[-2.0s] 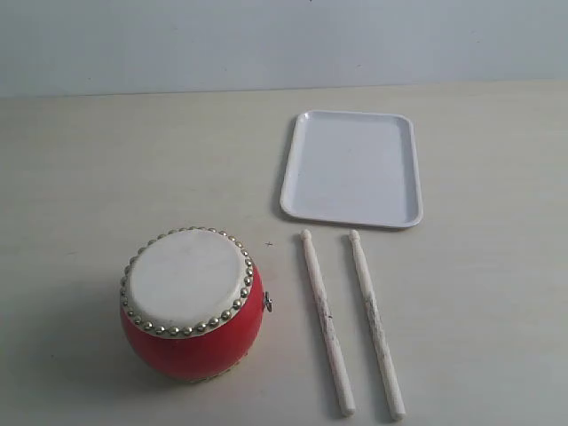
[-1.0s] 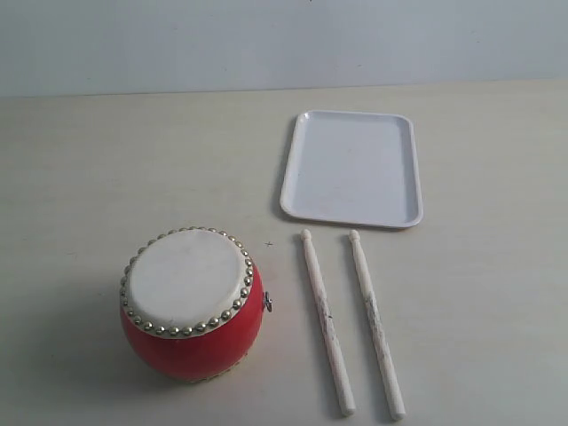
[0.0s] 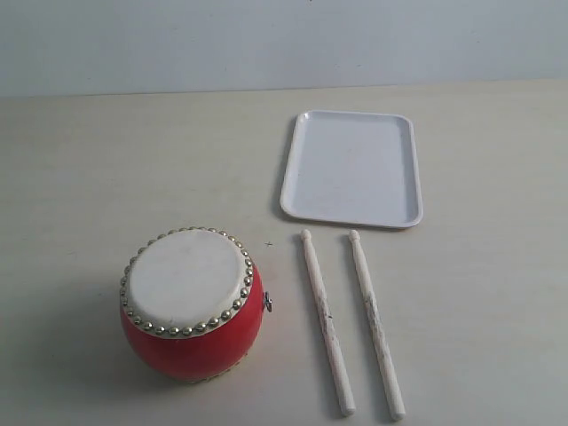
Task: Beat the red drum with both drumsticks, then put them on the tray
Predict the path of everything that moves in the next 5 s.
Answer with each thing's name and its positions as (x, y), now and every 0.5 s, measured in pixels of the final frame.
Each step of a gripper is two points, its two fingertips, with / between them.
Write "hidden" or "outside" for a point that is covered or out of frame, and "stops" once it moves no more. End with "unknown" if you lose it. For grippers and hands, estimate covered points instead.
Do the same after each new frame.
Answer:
robot's left gripper: outside outside outside outside outside (244, 23)/(245, 23) (308, 117)/(308, 117) (332, 168)/(333, 168) (352, 238)/(353, 238) (305, 277)/(306, 277) (318, 274)/(319, 274)

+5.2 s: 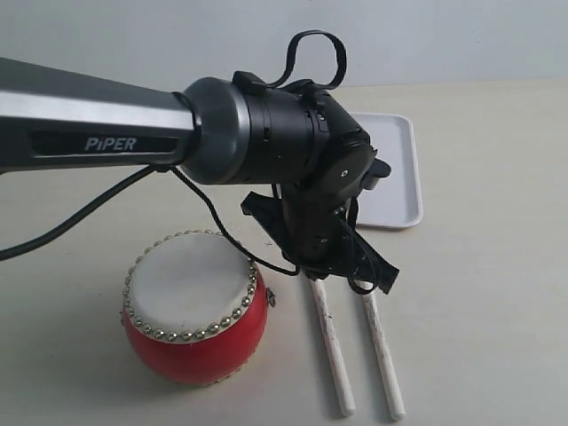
white wooden drumstick: (327, 322) (327, 322) (322, 316) (317, 310) (316, 296) (326, 227) (322, 115) (269, 45) (176, 13) (141, 93) (121, 200)
white wooden drumstick: (376, 325) (376, 325) (387, 327) (398, 329) (430, 339) (463, 346) (472, 349) (456, 345) stops
robot's left gripper: (317, 274)/(318, 275) (312, 288)/(345, 304) (304, 297)/(336, 314) (311, 304)/(325, 312) (310, 298)/(323, 306) (331, 227)/(346, 235) (332, 84)/(350, 91) (270, 26)/(289, 34) outside outside (118, 175)/(137, 183)

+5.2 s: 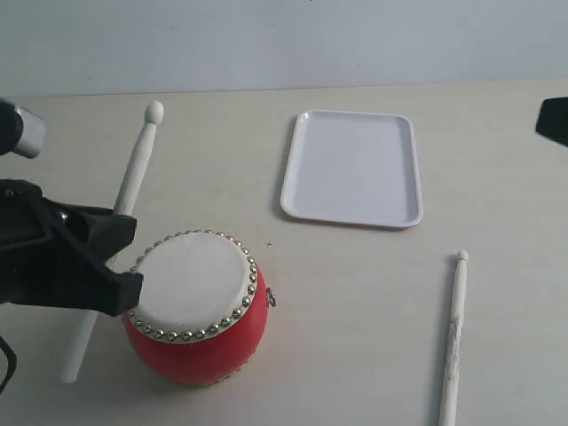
white wooden drumstick: (113, 242) (111, 259) (109, 276) (108, 280) (108, 280) (107, 280) (106, 285) (106, 288) (104, 289) (102, 291) (99, 292)
robot's left gripper: (114, 221)/(132, 229) (112, 255)/(130, 263) (112, 255)/(130, 263) (112, 255)/(130, 263) (112, 255)/(130, 263) (111, 255)/(129, 264) (111, 261)/(128, 269) (110, 261)/(128, 269) (111, 262)/(128, 270) stops
robot's right gripper: (536, 116)/(536, 116) (460, 181)/(460, 181) (362, 154)/(363, 154) (320, 92)/(320, 92) (479, 121)/(479, 121) (397, 217)/(397, 217) (446, 281)/(446, 281) (447, 322)/(487, 311) (432, 336)/(474, 333) (429, 343)/(470, 341) (425, 350)/(466, 351)

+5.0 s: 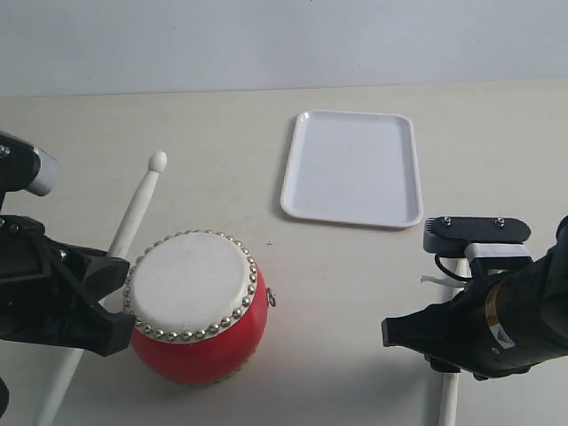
white wooden drumstick: (99, 292) (98, 293) (97, 294) (96, 294) (95, 283) (55, 224) (16, 164) (12, 193) (40, 261) (55, 274) (47, 300)
white wooden drumstick: (454, 344) (454, 344) (432, 341) (424, 327) (414, 241) (389, 222) (365, 204) (364, 209) (365, 234) (353, 256) (347, 254)
robot's left gripper: (106, 263)/(124, 272) (105, 264)/(123, 272) (103, 264)/(121, 273) (102, 265)/(119, 274) (101, 259)/(118, 269) (98, 203)/(114, 219) (35, 130)/(53, 149) (19, 189)/(31, 211) (49, 256)/(57, 277) (66, 266)/(76, 286) (52, 257)/(61, 277)
robot's right gripper: (425, 350)/(466, 351) (430, 348)/(466, 349) (424, 356)/(449, 354) (421, 340)/(436, 339) (407, 255)/(422, 251) (410, 122)/(427, 113) (375, 184)/(386, 166) (371, 243)/(377, 224) (371, 246)/(375, 226) (357, 275)/(362, 255) (351, 273)/(356, 253)

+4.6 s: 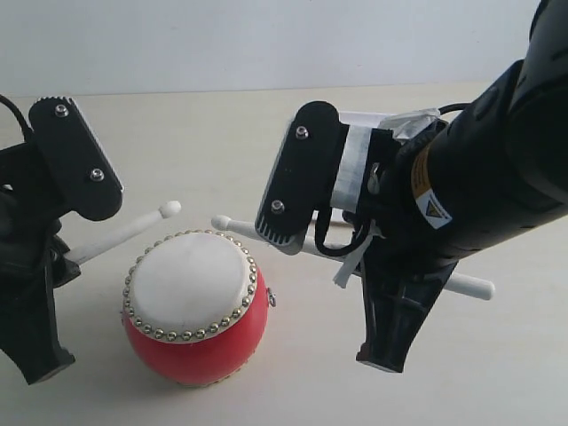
white wooden drumstick: (51, 269) (46, 308) (31, 270) (34, 290) (39, 284) (27, 282) (27, 282) (37, 251) (33, 206) (183, 80) (272, 26)
white wooden drumstick: (353, 256) (346, 253) (348, 275) (333, 243) (332, 264) (317, 260) (313, 231) (326, 229) (311, 245) (403, 90) (445, 16)
robot's left gripper: (62, 255)/(72, 275) (46, 272)/(53, 293) (41, 289)/(48, 310) (33, 269)/(41, 289) (47, 304)/(52, 325) (16, 252)/(24, 275) (36, 328)/(39, 349) (37, 239)/(45, 260) (24, 177)/(37, 198) (172, 93)/(188, 113) outside
robot's right gripper: (357, 276)/(362, 255) (350, 273)/(355, 252) (361, 305)/(364, 285) (341, 278)/(345, 257) (348, 264)/(354, 243) (331, 320)/(336, 300) (325, 190)/(334, 167) (340, 281)/(347, 260) (333, 329)/(337, 309) (385, 68)/(403, 50) outside

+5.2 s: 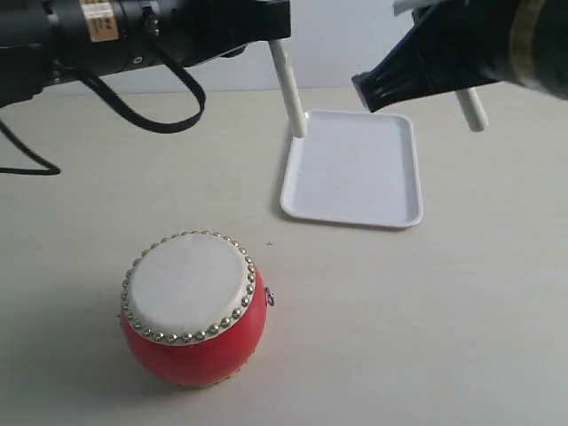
white wooden drumstick: (274, 30) (301, 131) (304, 152) (307, 174) (309, 188) stops
white wooden drumstick: (438, 25) (406, 142) (395, 158) (384, 173) (375, 185) stops
robot's left gripper: (267, 3)/(285, 4) (299, 127)/(311, 132) (333, 154)/(344, 160) (321, 178)/(331, 183) (309, 177)/(336, 190) (313, 171)/(341, 183) (323, 93)/(342, 98) (350, 28)/(351, 28) outside (133, 131)/(133, 132) (19, 296)/(19, 297)
robot's right gripper: (414, 24)/(435, 12) (401, 158)/(413, 152) (376, 174)/(387, 169) (371, 190)/(382, 186) (362, 194)/(382, 186) (366, 179)/(387, 172) (380, 81)/(386, 80) outside outside outside outside

